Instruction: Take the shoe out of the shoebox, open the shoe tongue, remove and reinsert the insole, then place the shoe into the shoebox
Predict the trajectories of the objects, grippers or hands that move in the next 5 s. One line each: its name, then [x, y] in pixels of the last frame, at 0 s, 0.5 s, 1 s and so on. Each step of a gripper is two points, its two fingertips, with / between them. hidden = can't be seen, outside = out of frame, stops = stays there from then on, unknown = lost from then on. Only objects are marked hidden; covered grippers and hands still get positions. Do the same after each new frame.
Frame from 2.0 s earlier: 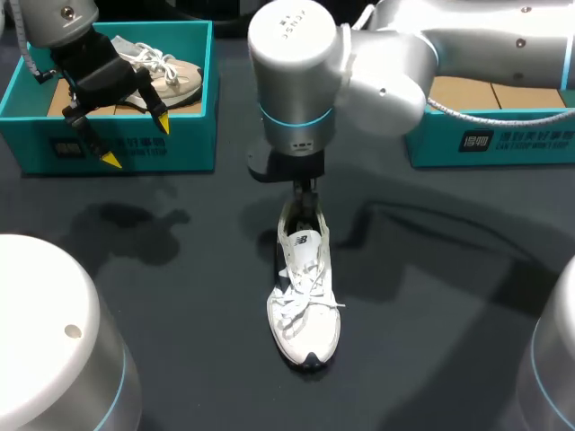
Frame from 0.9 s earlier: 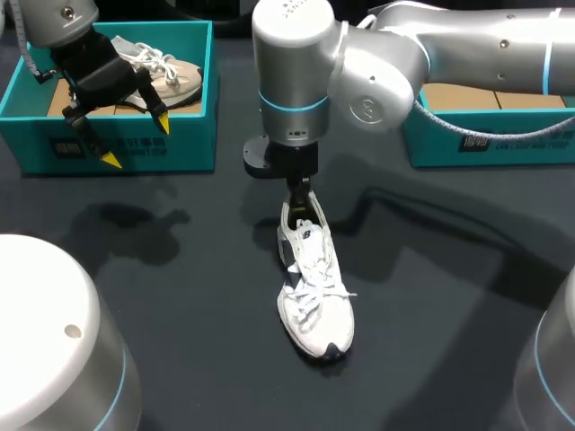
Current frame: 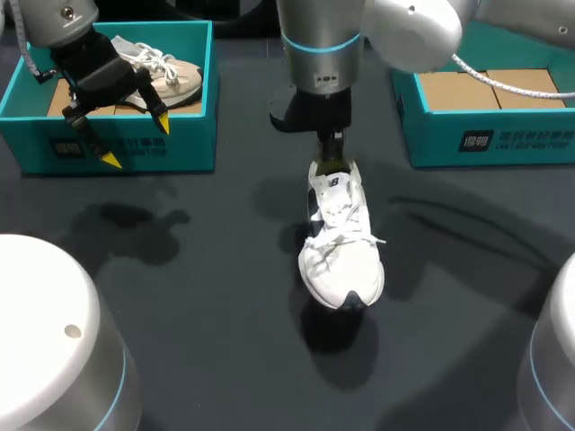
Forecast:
white sneaker: [340, 241] [360, 223] [405, 187] [435, 167] [459, 128] [478, 84] [495, 61] [515, 46] [535, 31] [550, 33] [555, 36]
robot's right gripper: [331, 167]/[331, 161] [349, 146]/[349, 140] [379, 123]/[378, 117] [417, 92]/[416, 86] [439, 68]/[439, 62] [469, 14]/[468, 8] [475, 6]/outside outside outside outside outside

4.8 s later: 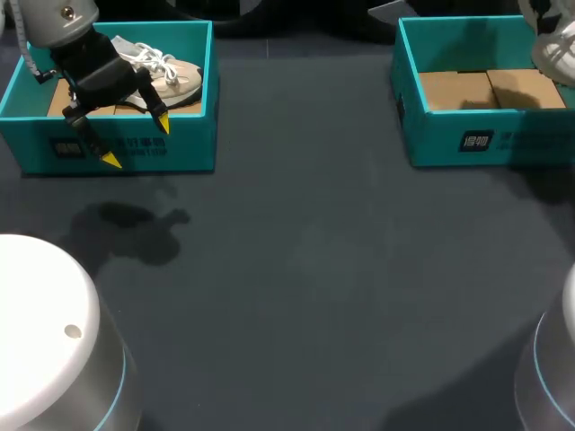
white sneaker: [559, 34] [549, 41] [537, 52] [527, 52] [514, 49] [509, 47] [511, 47] [515, 47] [517, 53] [520, 59] [519, 62]
robot's right gripper: outside outside outside [573, 1]/outside [572, 8]/outside outside outside outside outside outside outside

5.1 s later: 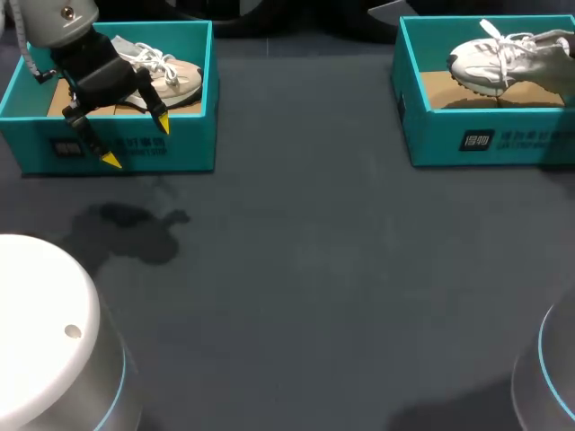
white sneaker: [518, 63] [511, 80] [508, 86] [503, 90] [500, 95] [500, 100] stops
robot's right gripper: outside outside outside outside [573, 97]/outside [569, 104]/outside [564, 109]/[571, 107] [559, 108]/outside [548, 99]/outside [538, 81]/outside [528, 78]/outside

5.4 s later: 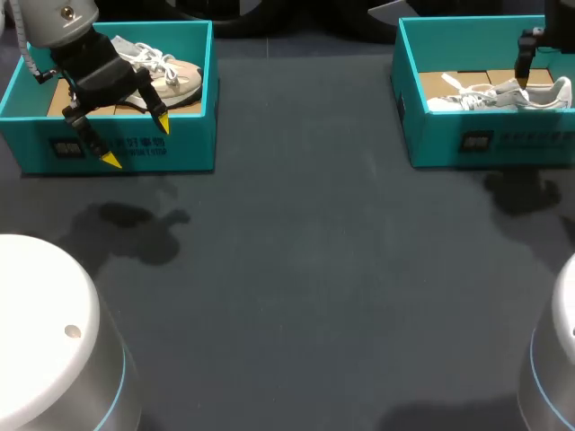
robot's left gripper: [162, 135]/[121, 165] [162, 131]/[120, 161] [108, 81]/[59, 97] [103, 70]/[53, 78] [76, 58]/[27, 57] [69, 43]/[23, 39] [67, 40]/[24, 35] [80, 43]/[39, 38] [82, 57]/[48, 52] [82, 67]/[49, 62] [83, 74]/[52, 71]

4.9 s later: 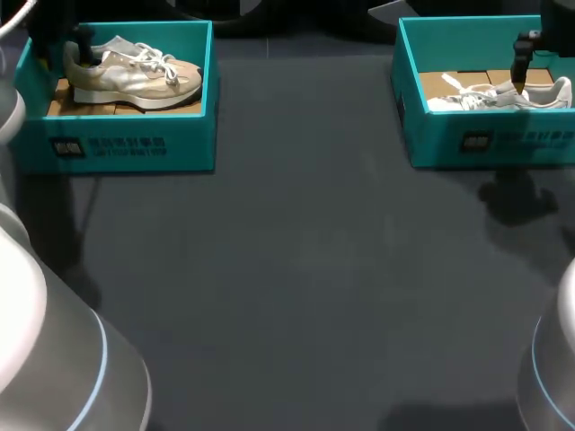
beige sneaker: [131, 76] [131, 76] [127, 78] [116, 46] [123, 43] [142, 60] [161, 77] [176, 118] [218, 167] [241, 203] [270, 231]
robot's left gripper: [83, 73]/[51, 70] [79, 78]/[59, 75] [68, 76]/[61, 75] [59, 56]/[51, 55] [44, 14]/[35, 13] [56, 25]/[47, 25] [81, 98]/[70, 98] [83, 131]/[72, 131] [122, 158]/[111, 158] [147, 187]/[137, 187] [177, 222]/[167, 222]

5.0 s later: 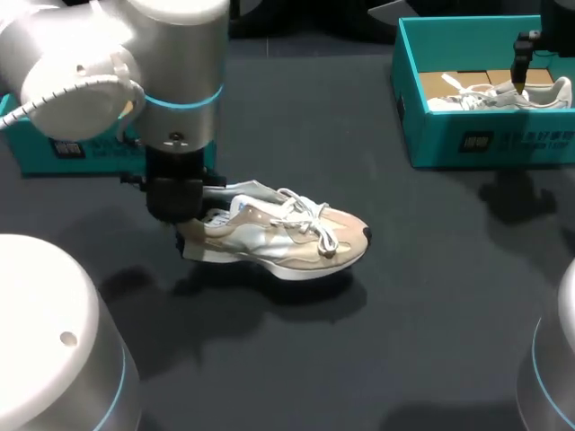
beige sneaker: [270, 231] [289, 258] [298, 283] [307, 302] [314, 306] [315, 305] [312, 303] [309, 299] stops
robot's left gripper: [177, 222]/[167, 222] [198, 246]/[188, 246] [207, 266]/[197, 266] [216, 280]/[207, 279] [225, 280]/[216, 279] [233, 280]/[217, 278] [250, 247]/[199, 249] [208, 200]/[155, 213] [179, 192]/[127, 213] [177, 196]/[128, 228] [164, 198]/[123, 238]

